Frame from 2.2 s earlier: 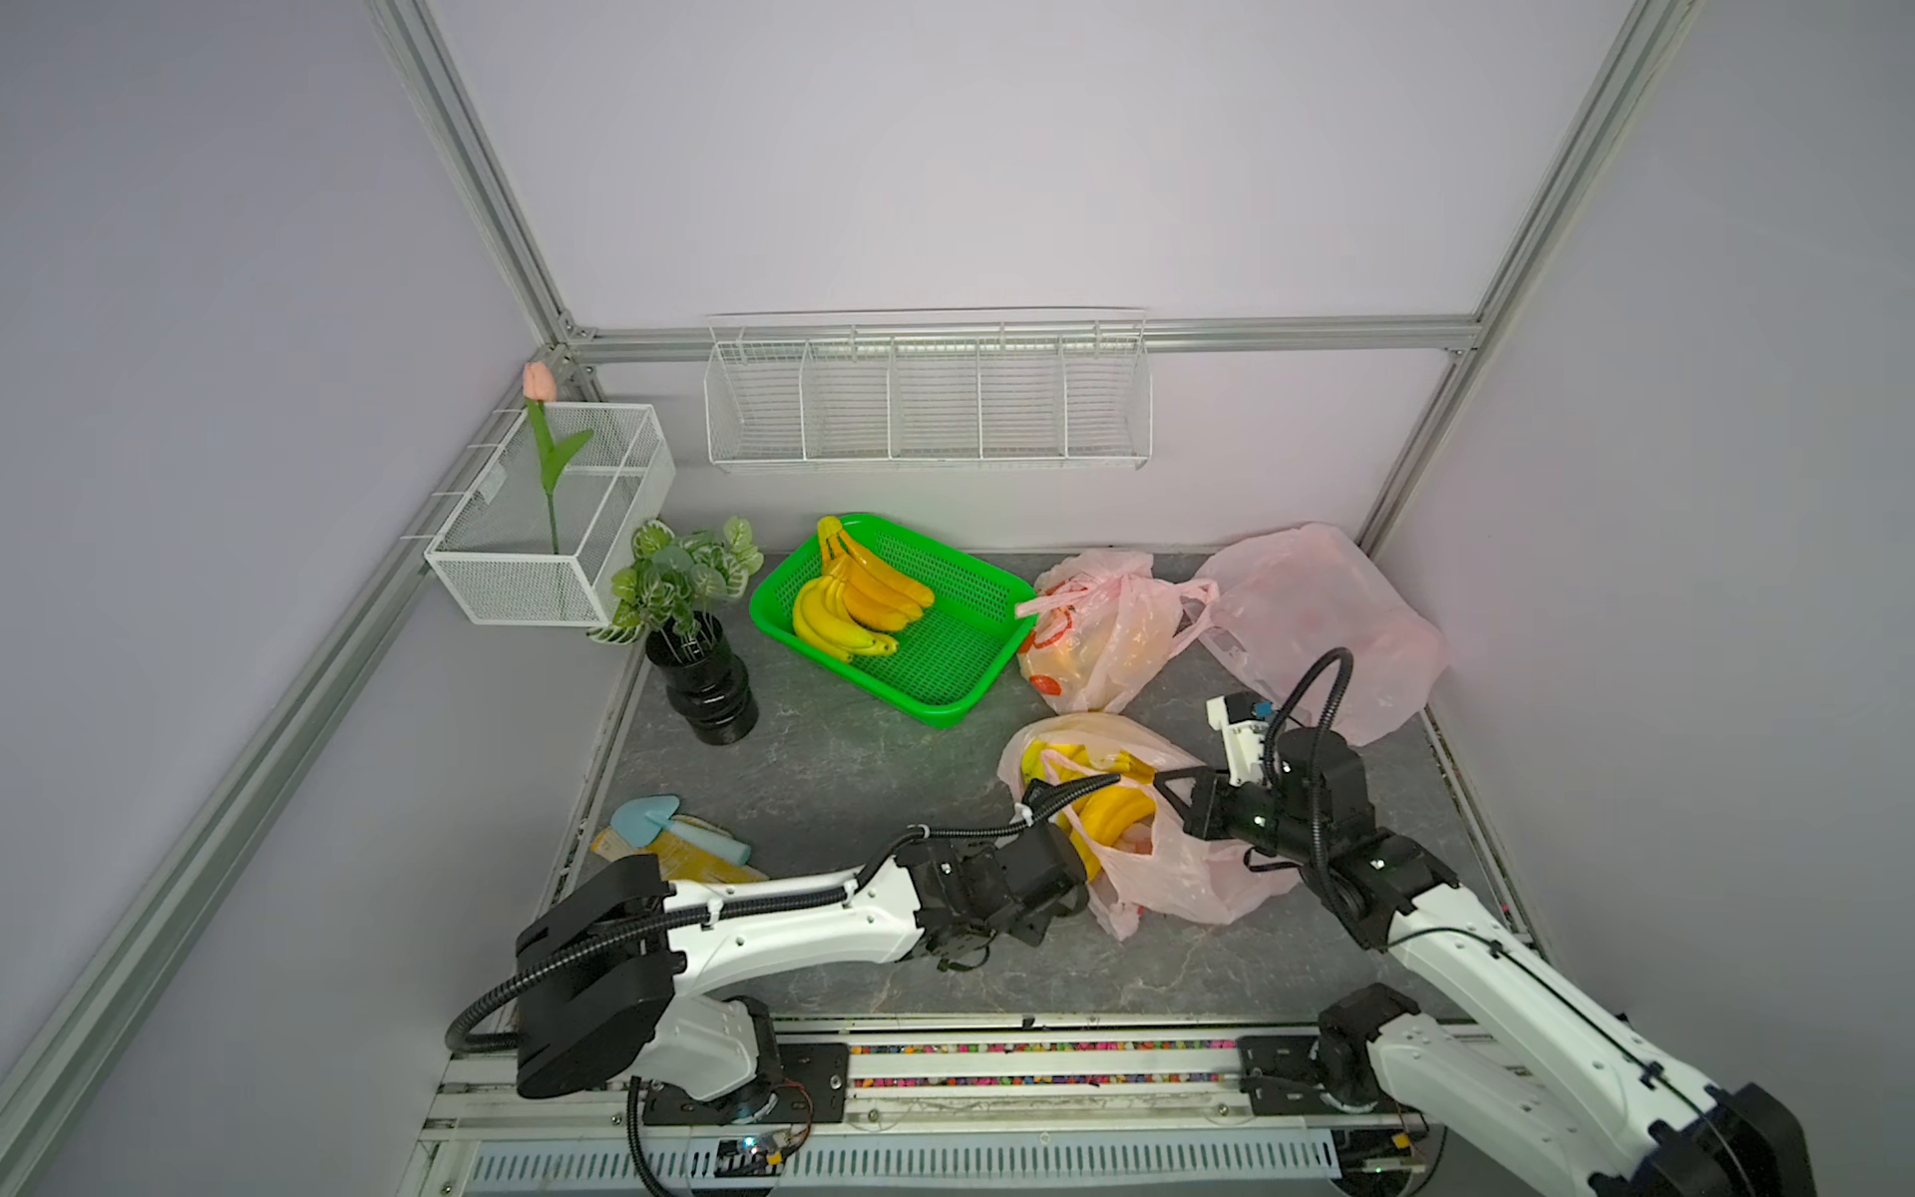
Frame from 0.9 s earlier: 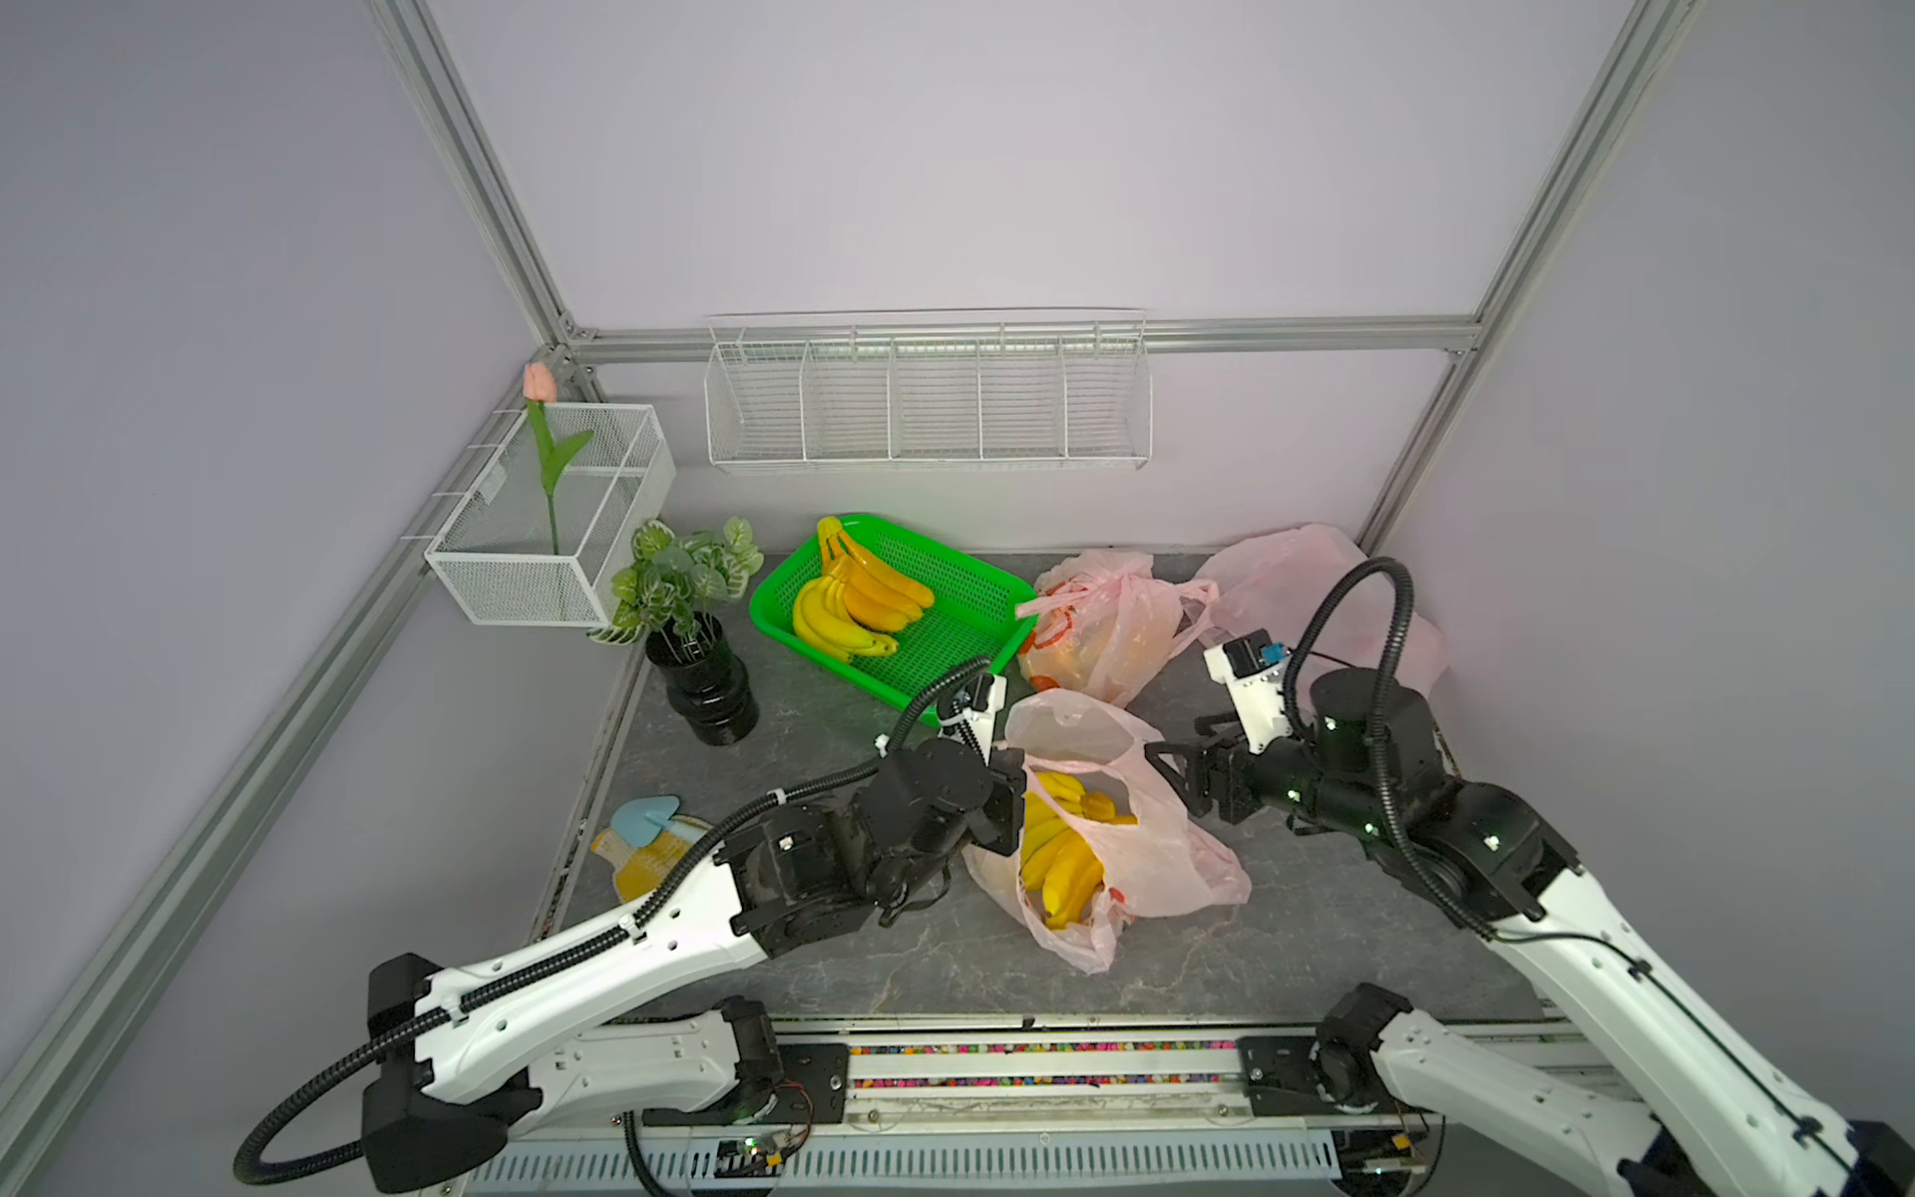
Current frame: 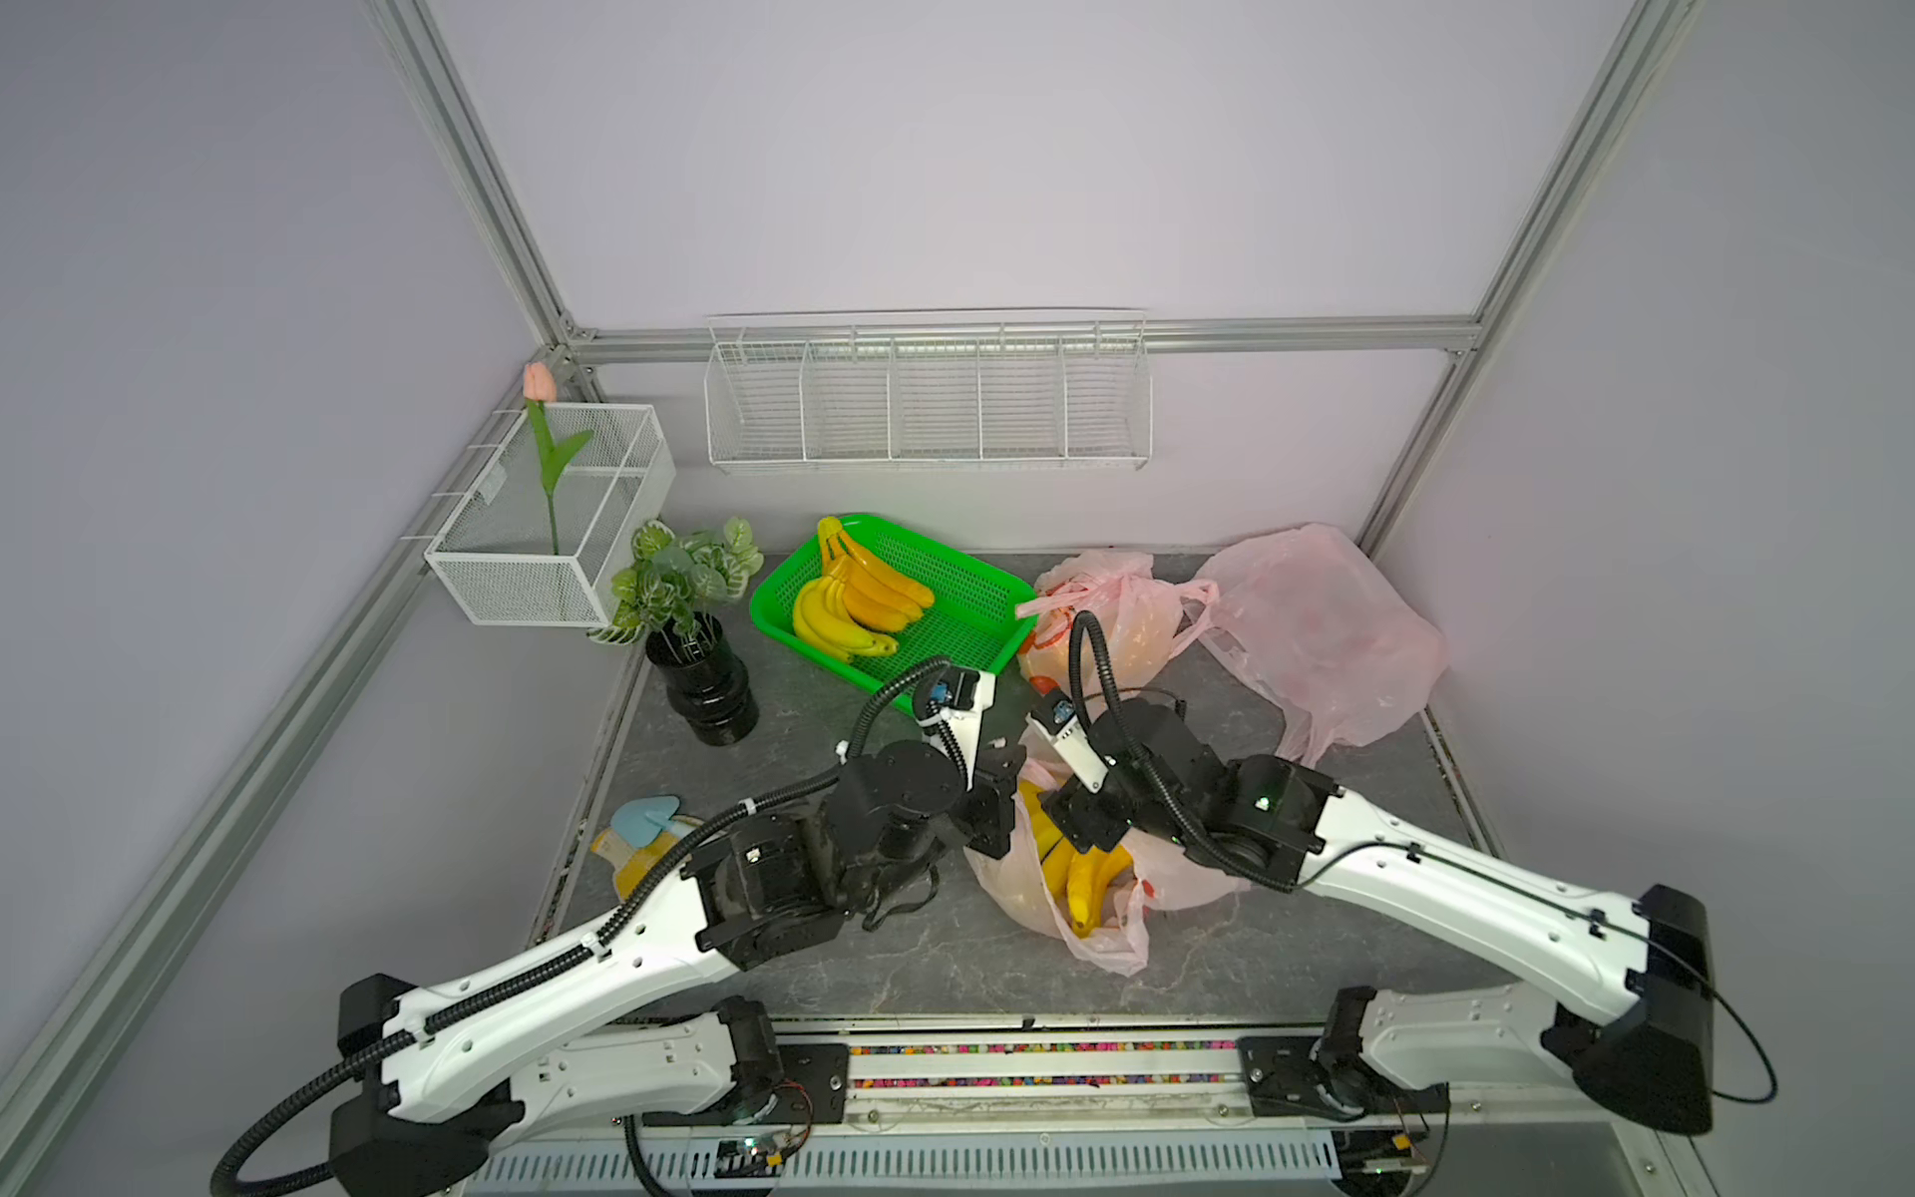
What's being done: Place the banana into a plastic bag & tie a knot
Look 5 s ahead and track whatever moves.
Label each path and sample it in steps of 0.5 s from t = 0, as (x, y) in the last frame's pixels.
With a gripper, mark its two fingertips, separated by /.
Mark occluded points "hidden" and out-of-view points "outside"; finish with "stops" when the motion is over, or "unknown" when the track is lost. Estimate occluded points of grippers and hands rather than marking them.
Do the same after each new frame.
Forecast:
left gripper: (1014, 799)/(1008, 811) (1026, 748)/(1017, 760) (1026, 763)/(1020, 775) (1080, 760)/(1071, 769) (1089, 751)/(1080, 760) (1050, 783)/(1043, 793) (1011, 814)/(1005, 826) (1036, 777)/(1030, 787) (1061, 739)/(1054, 749) (1081, 717)/(1075, 726) (1086, 757)/(1080, 766)
right gripper: (1041, 796)/(1059, 820) (1056, 772)/(1065, 784) (1113, 775)/(1119, 787) (1065, 769)/(1071, 778) (1068, 763)/(1074, 772) (1076, 756)/(1080, 765) (1083, 748)/(1086, 757) (1087, 750)/(1090, 759) (1092, 752)/(1095, 761) (1095, 751)/(1098, 760) (1092, 736)/(1095, 745)

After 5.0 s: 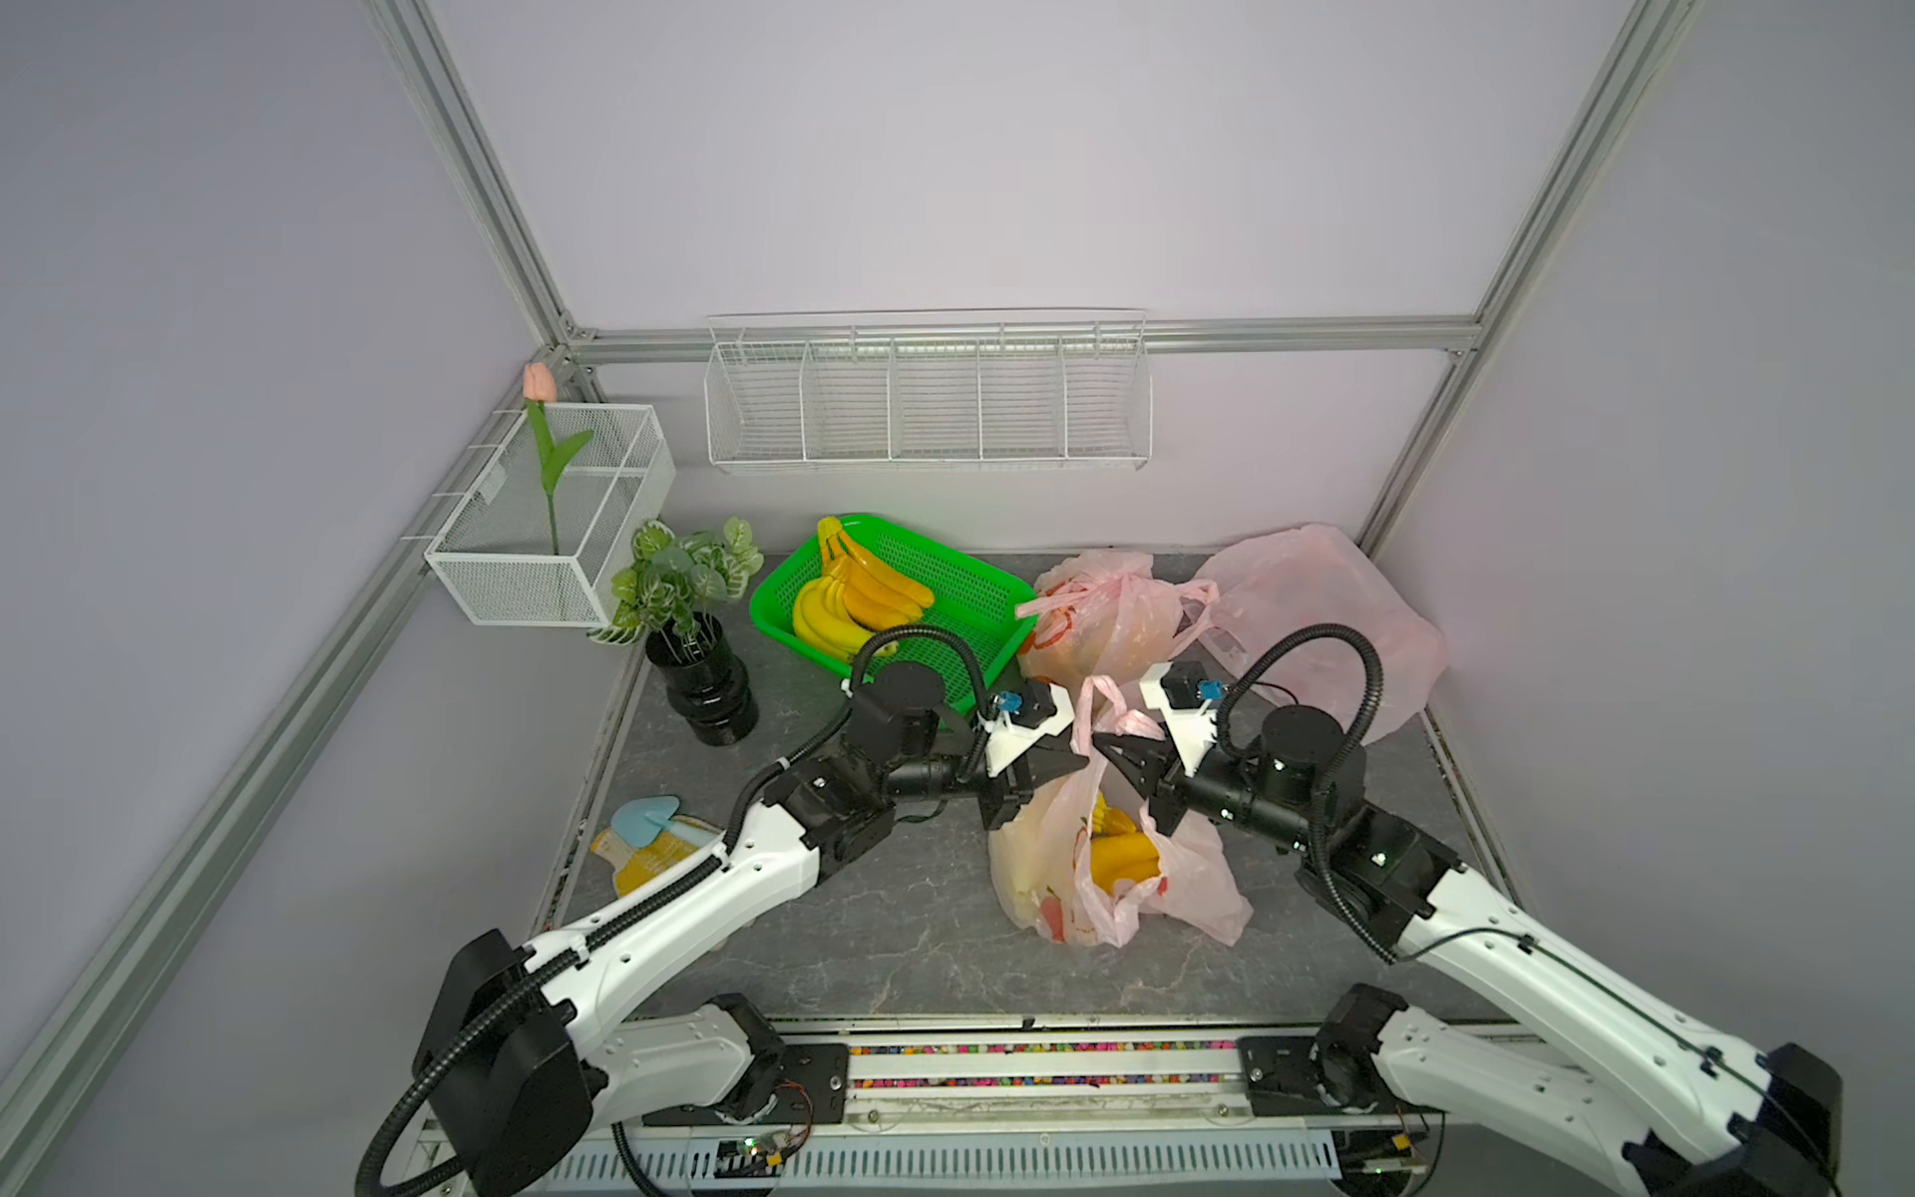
yellow banana bunch: (1107, 853) (1106, 849) (1104, 845) (1101, 841) (1096, 838) (1089, 856) (1084, 863) stops
left gripper: (1086, 757)/(1080, 766) (1092, 754)/(1086, 763) (1097, 752)/(1091, 761) (1109, 749)/(1103, 759) (1122, 746)/(1116, 757) (1119, 748)/(1113, 796) (1114, 761)/(1118, 818) (1114, 765)/(1120, 824) (1116, 768)/(1122, 826) (1126, 773)/(1126, 822) (1135, 777)/(1132, 804)

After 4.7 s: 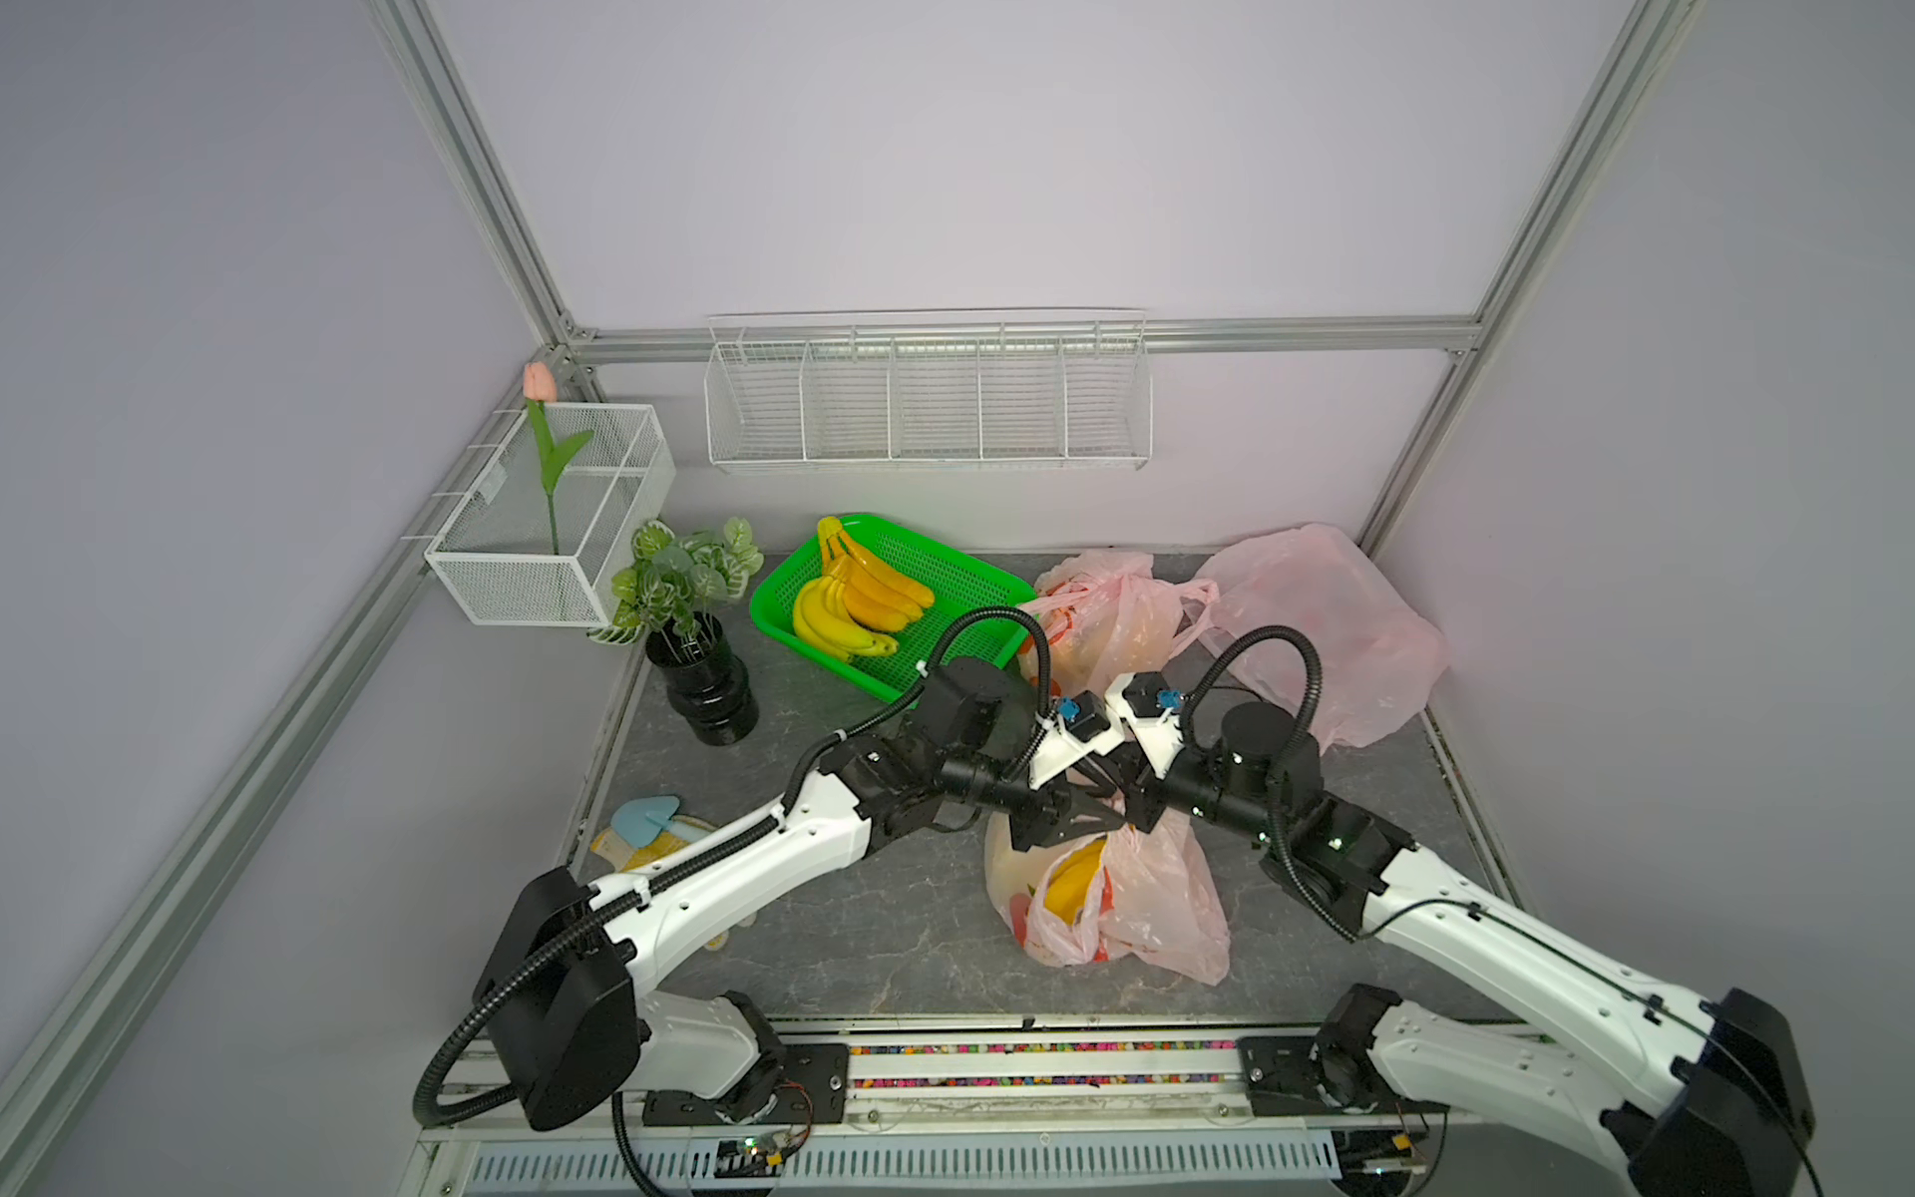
left gripper: (1131, 775)/(1128, 820) (1137, 778)/(1134, 793) (1120, 780)/(1117, 792) (1116, 786)/(1111, 798) (1104, 789)/(1098, 799) (1096, 792)/(1090, 801) (1097, 797)/(1091, 806) (1096, 800)/(1090, 809) (1098, 802)/(1092, 811) (1094, 800)/(1088, 809) (1076, 792)/(1070, 801)
right gripper: (1071, 757)/(1074, 766) (1074, 757)/(1077, 766) (1087, 752)/(1090, 764) (1103, 749)/(1092, 763) (1148, 717)/(1108, 755) (1165, 687)/(1104, 735) (1132, 683)/(1080, 722) (1110, 699)/(1078, 733) (1093, 710)/(1074, 731) (1078, 715)/(1081, 726) (1111, 726)/(1114, 737)

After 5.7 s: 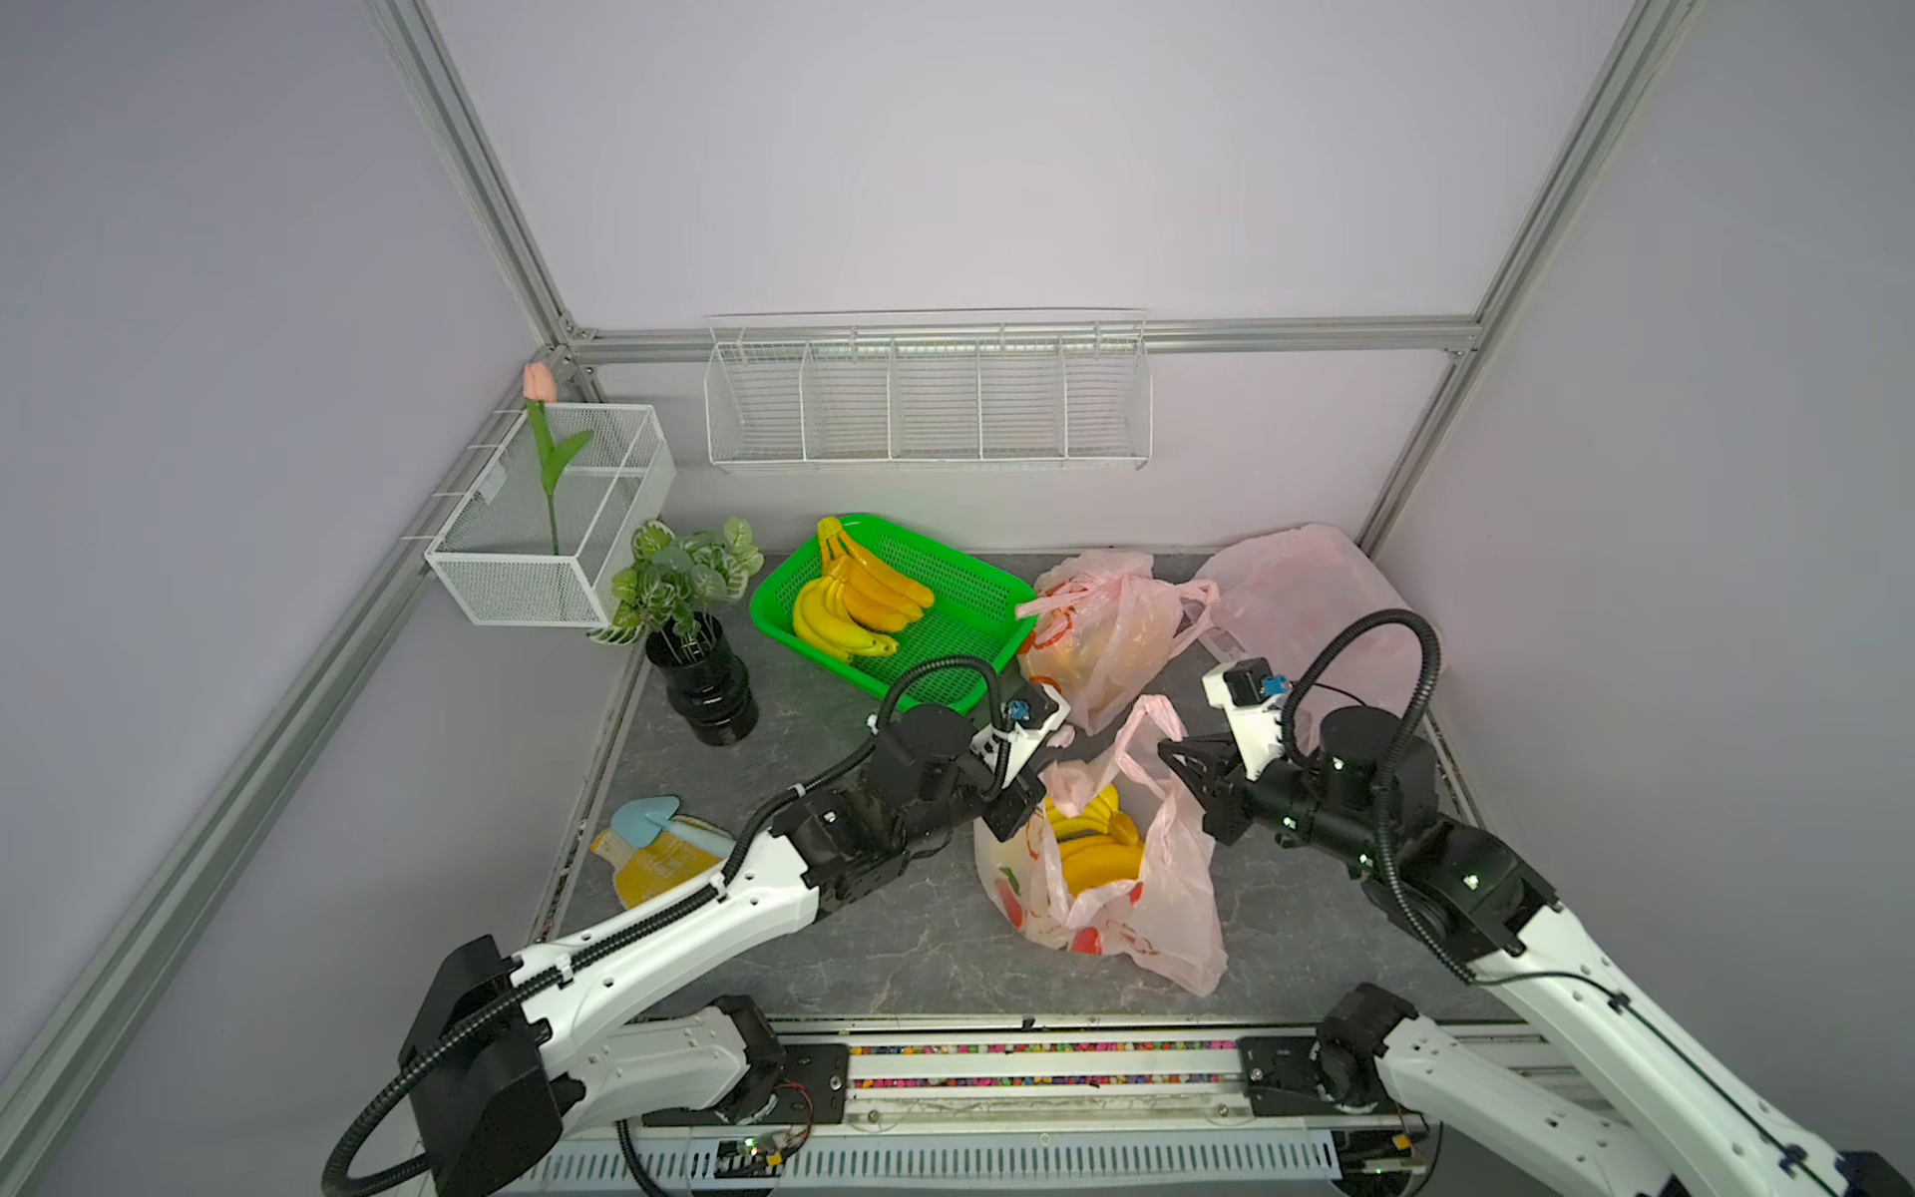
pink printed plastic bag: (1107, 853) (1104, 844) (1074, 862) (1074, 865) (1074, 865) (1075, 864) (1091, 847) (1073, 843) stops
yellow banana bunch: (1086, 847) hidden (1041, 856) (1041, 862) (1044, 865) (1045, 863) (1061, 837) (1038, 831) (1029, 835) (1027, 842) hidden
left gripper: (1050, 781)/(1044, 790) (1023, 751)/(1017, 760) (1011, 721)/(990, 778) (1002, 745)/(997, 787) (1040, 766)/(1059, 801) (1068, 767)/(1062, 781) (1071, 693)/(1065, 705) (1073, 713)/(1067, 725) (1086, 733)/(1080, 745) (1100, 753)/(1094, 765) (1097, 768)/(1091, 780)
right gripper: (1158, 742)/(1161, 751) (1125, 736)/(1128, 745) (1131, 736)/(1134, 745) (1131, 736)/(1134, 745) (1128, 745)/(1131, 754) (1125, 747)/(1128, 756) (1119, 735)/(1122, 744) (1113, 723)/(1116, 732) (1100, 728)/(1103, 737) (1117, 711)/(1096, 742) (1120, 715)/(1095, 755)

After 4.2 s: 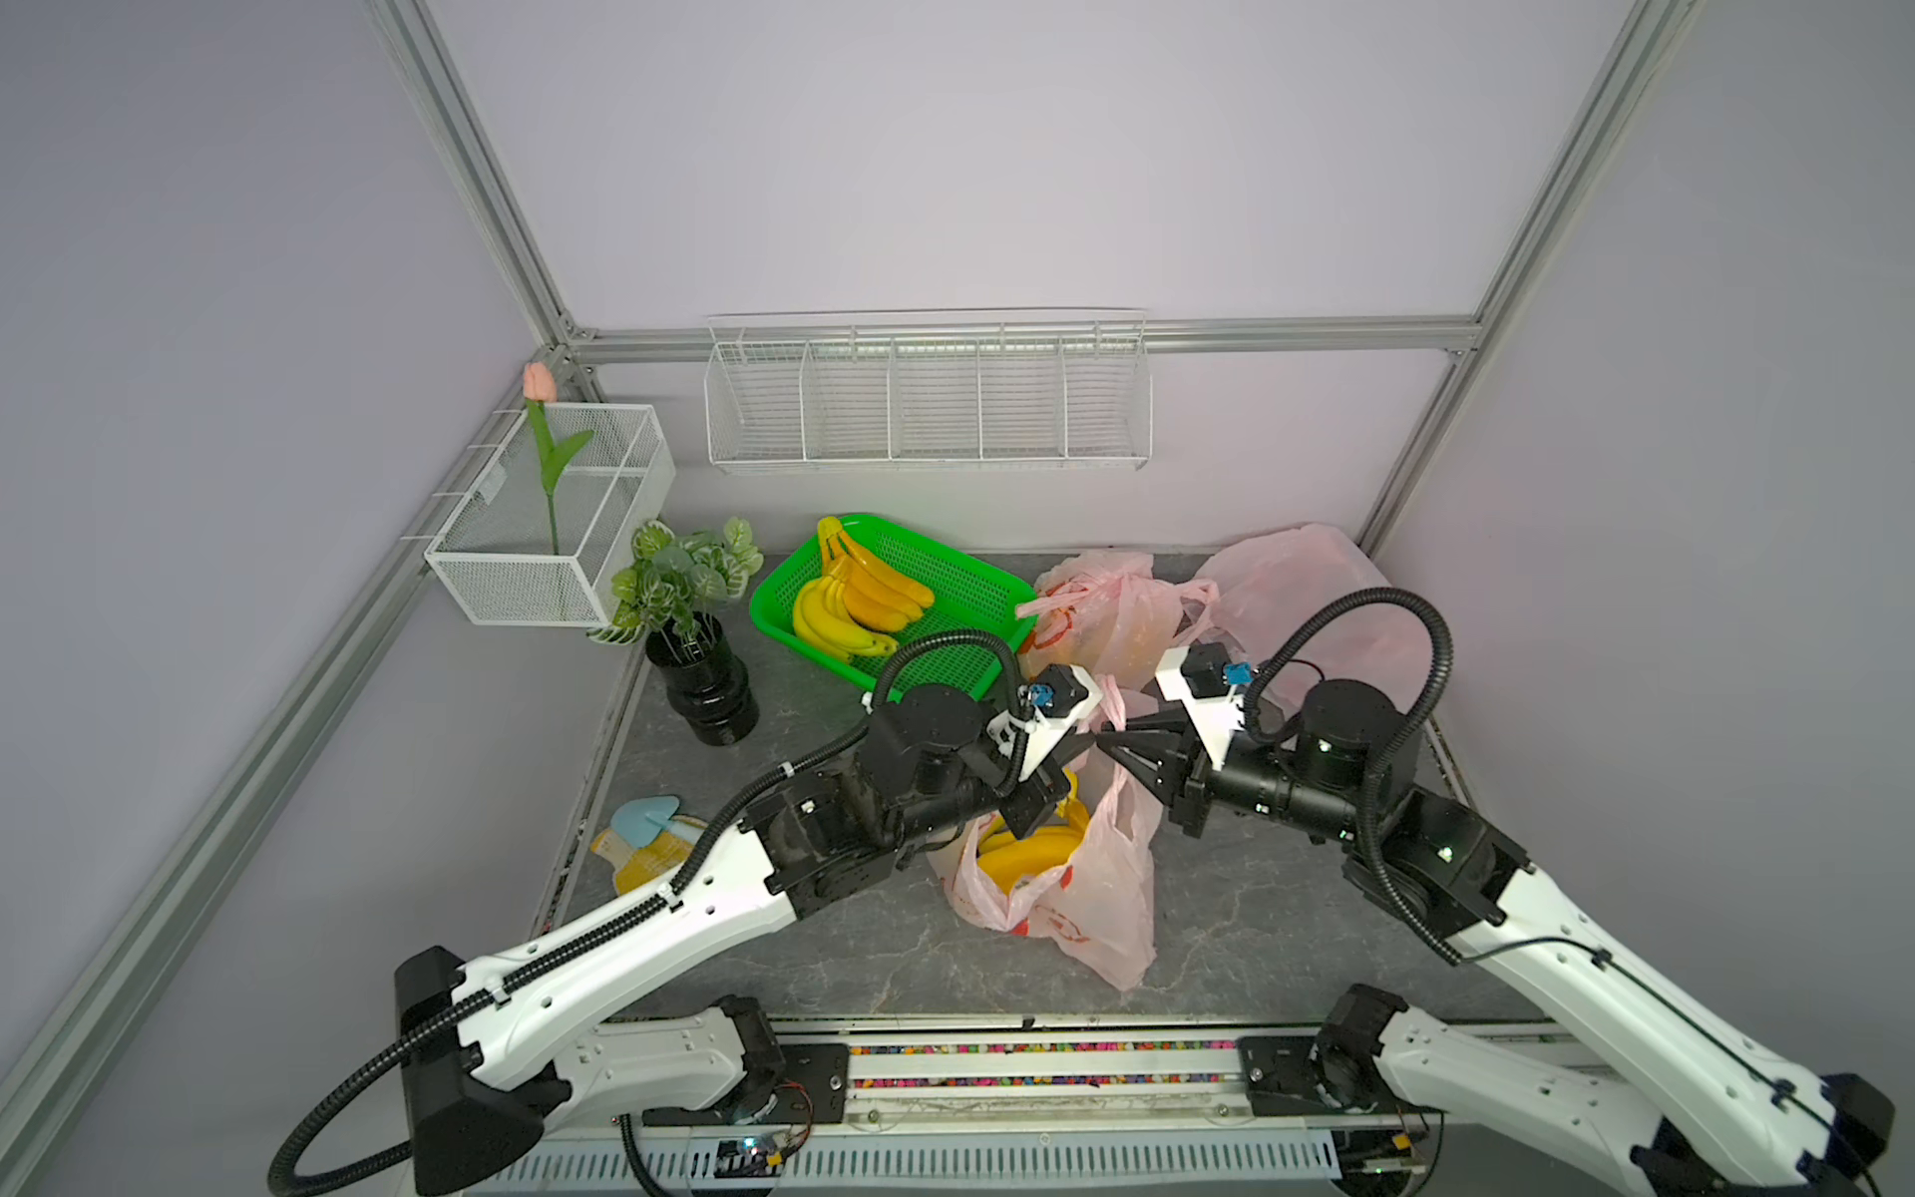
left gripper: (1092, 739)/(1086, 751) (1104, 760)/(1098, 772) (1093, 773)/(1087, 785) (1080, 781)/(1081, 798) (1063, 781)/(1083, 813) (955, 738)/(1069, 812) (1036, 728)/(1073, 776) (1055, 731)/(1064, 745) stops
right gripper: (1095, 733)/(1098, 742) (1128, 700)/(1095, 742) (1115, 722)/(1095, 762) (1097, 737)/(1092, 771) (1067, 739)/(1084, 758) (1094, 729)/(1096, 738) (1085, 737)/(1088, 749) (1107, 717)/(1102, 732) (1169, 703)/(1127, 740) (1193, 706)/(1136, 749) (1175, 690)/(1127, 720)

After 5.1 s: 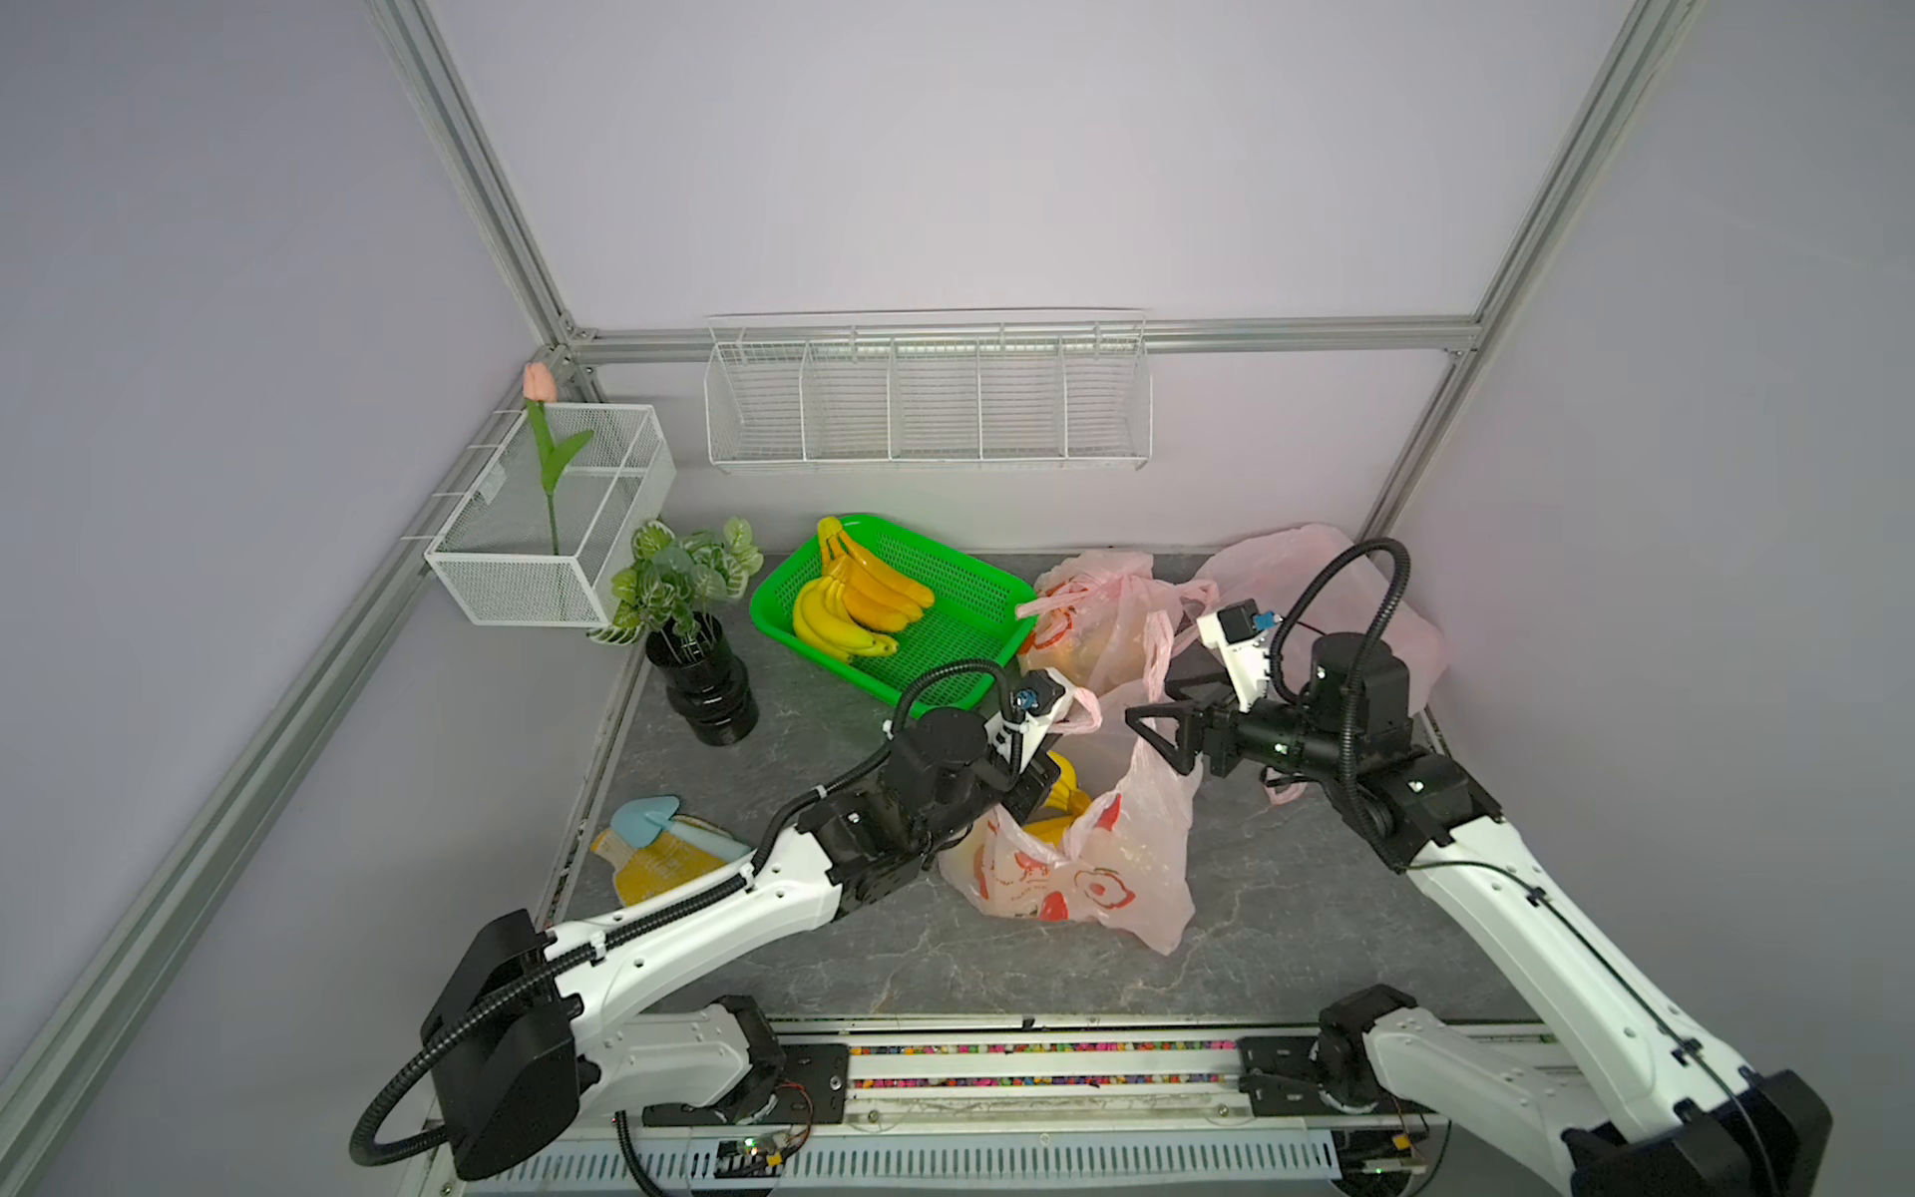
left gripper: (1050, 733)/(1059, 745) (1050, 733)/(1059, 745) (1067, 712)/(1070, 724) (1083, 691)/(1080, 703) (1096, 721)/(1090, 733) (1101, 748)/(1095, 760) stops
right gripper: (1170, 685)/(1125, 712) (1158, 688)/(1113, 712) (1140, 703)/(1116, 720) (1122, 718)/(1119, 727) (1092, 746)/(1094, 755) (1089, 745)/(1092, 754) (1086, 745)/(1089, 754) (1086, 745)/(1089, 754) (1083, 748)/(1086, 757) (1073, 759)/(1076, 768) (1074, 763)/(1071, 780)

